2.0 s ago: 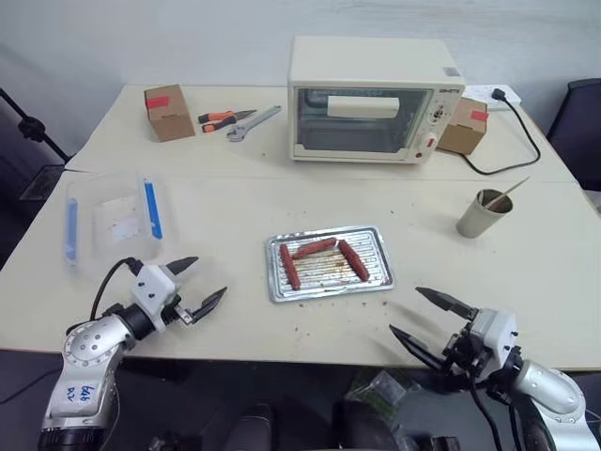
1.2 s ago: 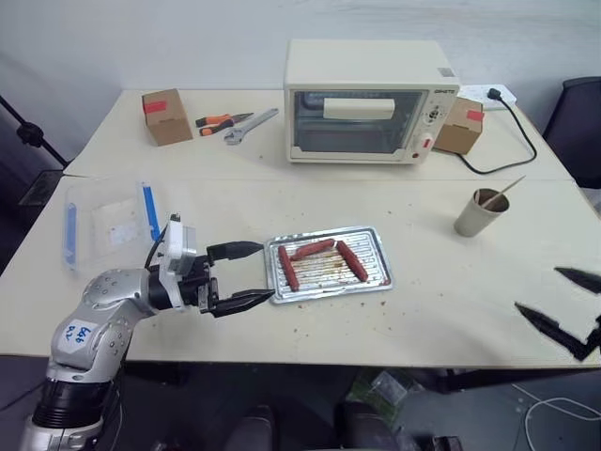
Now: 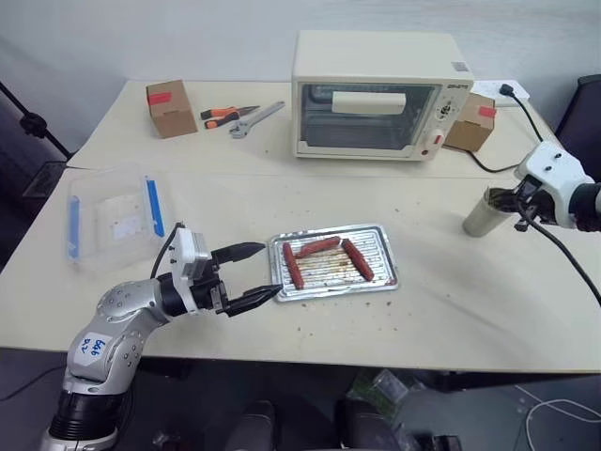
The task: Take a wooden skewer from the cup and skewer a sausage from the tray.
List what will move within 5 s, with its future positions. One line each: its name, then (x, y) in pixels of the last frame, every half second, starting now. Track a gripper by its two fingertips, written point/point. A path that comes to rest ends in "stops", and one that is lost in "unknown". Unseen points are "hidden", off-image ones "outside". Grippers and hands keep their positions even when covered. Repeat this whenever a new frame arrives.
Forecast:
wooden skewer: (503, 197) (516, 189) (456, 189) (344, 233) (329, 236) (313, 240) (253, 249) (220, 263) (216, 265) (219, 266) (228, 266)
left gripper: (266, 245)/(284, 286) (267, 244)/(285, 285) (288, 239)/(302, 280) (317, 232)/(328, 271) (326, 235)/(332, 253) (314, 240)/(316, 247) (251, 250)/(254, 254) (219, 262)/(221, 267) (216, 264)/(218, 269) (218, 265)/(221, 269) (226, 266)/(229, 271)
right gripper: (491, 195)/(488, 202) (526, 169)/(524, 174) (491, 156)/(489, 162) (377, 205)/(376, 209) (362, 209)/(362, 213) (367, 217)/(363, 227) (400, 241)/(387, 273) (400, 249)/(382, 283) (376, 239)/(359, 267) (358, 245)/(347, 266) (353, 251)/(345, 262)

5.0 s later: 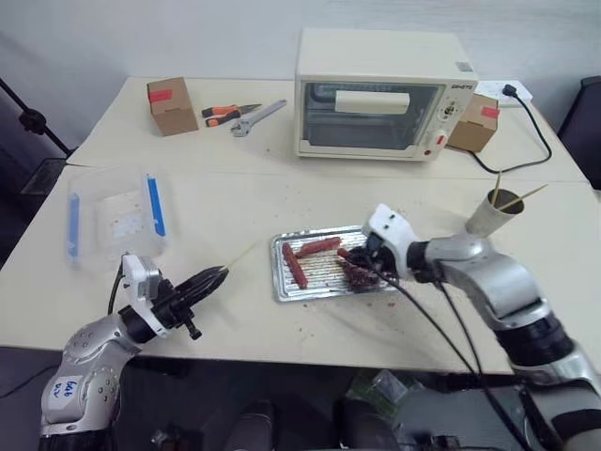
wooden skewer: (228, 266) (262, 298) (273, 299) (278, 295) (277, 295) (278, 299) (284, 299) (282, 299) (282, 299) (285, 297) (287, 297)
red sausage: (358, 263) (345, 281) (341, 287) (345, 290) stops
left gripper: (226, 266)/(229, 271) (259, 296)/(261, 303) (268, 296)/(271, 304) (269, 292)/(271, 301) (269, 292)/(270, 301) (269, 296)/(270, 303) (273, 296)/(275, 303) stops
right gripper: (353, 251)/(345, 262) (334, 275)/(332, 286) (330, 281)/(328, 293) (333, 285)/(332, 297) (332, 285)/(332, 297) (332, 286)/(332, 297) (331, 285)/(330, 297) (334, 285)/(333, 297) stops

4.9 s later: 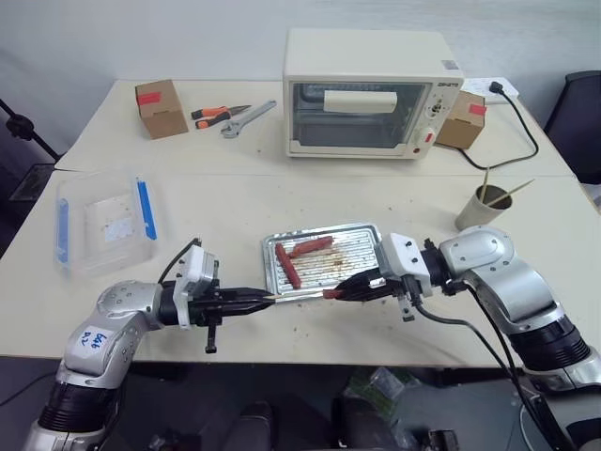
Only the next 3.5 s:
wooden skewer: (286, 297) (287, 298) (289, 297) (293, 291) (303, 288) (296, 288) (202, 211) (88, 201)
red sausage: (347, 292) (347, 291) (342, 290) (340, 287) (342, 284) (336, 286) (231, 183) (88, 177)
left gripper: (274, 293)/(276, 302) (274, 295)/(276, 303) (276, 294)/(278, 302) (278, 289)/(280, 297) (286, 284)/(289, 291) (280, 285)/(282, 293) (191, 224)/(195, 226) (89, 212)/(94, 211)
right gripper: (336, 288)/(335, 299) (336, 287)/(335, 298) (330, 286)/(329, 298) (328, 282)/(327, 294) (329, 279)/(328, 290) (337, 279)/(344, 311) (398, 235)/(391, 283) (389, 212)/(368, 267)

